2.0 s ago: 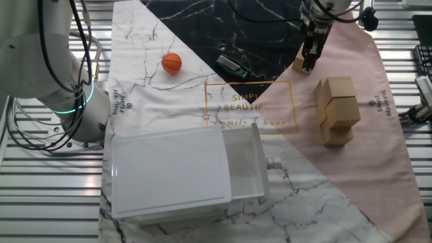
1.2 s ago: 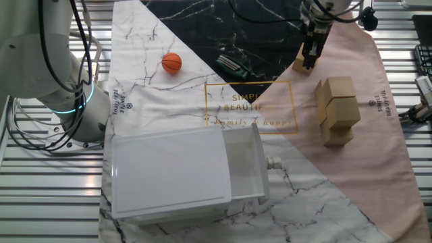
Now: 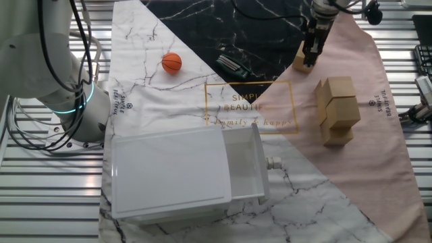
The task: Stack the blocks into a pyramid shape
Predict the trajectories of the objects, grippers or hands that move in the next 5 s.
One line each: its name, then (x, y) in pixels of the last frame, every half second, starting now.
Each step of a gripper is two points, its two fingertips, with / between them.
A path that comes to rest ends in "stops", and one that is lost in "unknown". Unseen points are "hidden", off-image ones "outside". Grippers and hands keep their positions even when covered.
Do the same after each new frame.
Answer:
wooden cube block: (304, 57) (304, 52) (305, 43) (308, 34) (313, 31) (323, 30) (329, 37) (335, 45) (340, 56) (341, 67) (342, 74)
gripper: (308, 53)/(306, 68) (307, 48)/(306, 64) (307, 38)/(307, 54) (310, 29)/(312, 45) (313, 27)/(317, 44) (323, 25)/(328, 43) (330, 32)/(337, 51) (335, 40)/(343, 59) (338, 52)/(347, 72) (339, 60)/(348, 80) (339, 66)/(350, 86)

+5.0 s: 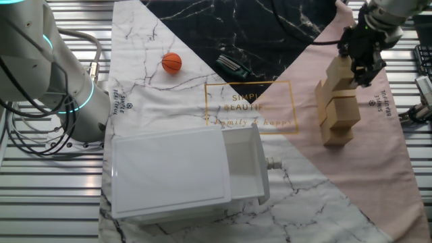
wooden cube block: (342, 74) (345, 81) (344, 83) (345, 86) (346, 88) stops
gripper: (339, 66)/(350, 86) (342, 72)/(353, 92) (342, 74)/(352, 94) (343, 77)/(353, 96) (343, 79)/(354, 98) stops

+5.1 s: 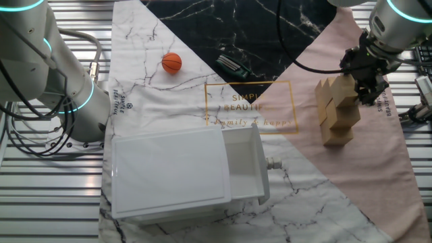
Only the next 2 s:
gripper: (343, 82)/(354, 101) (342, 78)/(357, 104) (339, 65)/(358, 98) (336, 54)/(354, 86) (334, 39)/(346, 70)

